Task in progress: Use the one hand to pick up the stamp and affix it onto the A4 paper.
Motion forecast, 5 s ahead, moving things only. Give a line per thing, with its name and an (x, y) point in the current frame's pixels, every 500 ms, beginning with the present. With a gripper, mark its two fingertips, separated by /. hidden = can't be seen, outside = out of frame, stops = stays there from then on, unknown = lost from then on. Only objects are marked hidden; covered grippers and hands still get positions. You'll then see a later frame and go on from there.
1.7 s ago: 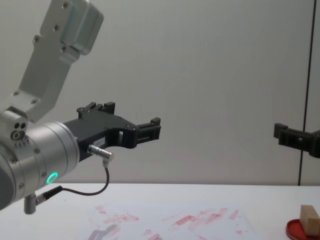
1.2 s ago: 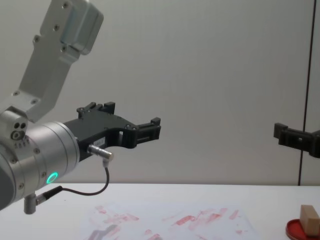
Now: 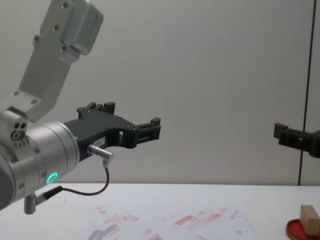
robot's right gripper: (275, 131)/(319, 123) (275, 131)/(319, 123) (275, 131)/(319, 123) (275, 131)/(319, 123) (275, 131)/(319, 123) (275, 131)/(319, 123) (275, 131)/(319, 123) (275, 131)/(319, 123) (275, 131)/(319, 123) (278, 134)/outside (305, 160)/outside

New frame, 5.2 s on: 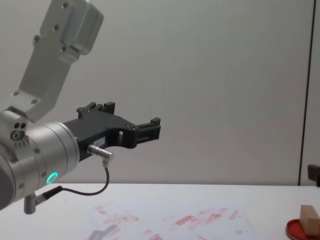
wooden stamp: (310, 220) (310, 220) (310, 220) (310, 220) (310, 220) (310, 220) (310, 220) (310, 220) (307, 219) (296, 208) (271, 189)
robot's right gripper: (308, 172)/outside (299, 188)/outside (295, 202)/outside (290, 210)/outside (288, 215)/outside (287, 218)/outside (285, 225)/outside (286, 225)/(317, 219) (296, 223)/(308, 221) (292, 214)/(301, 212) (263, 186)/(271, 183)

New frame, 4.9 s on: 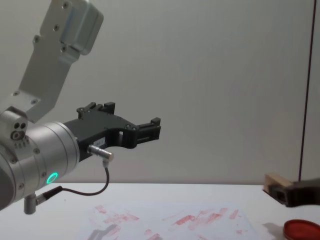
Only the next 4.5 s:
wooden stamp: (278, 187) (243, 197) (212, 212) (202, 238) (200, 235) (219, 206) (259, 182) (298, 199) (304, 211) (303, 220)
white paper with red marks: (168, 227) (168, 227) (167, 228) (164, 230) (161, 229) stops
robot's right gripper: (270, 191)/(279, 189) (234, 184)/(241, 180) (204, 223)/(210, 218) outside outside (201, 192)/(207, 188) (257, 191)/(263, 187) (294, 209)/(301, 204) (298, 213)/(304, 208) (291, 220)/(308, 207)

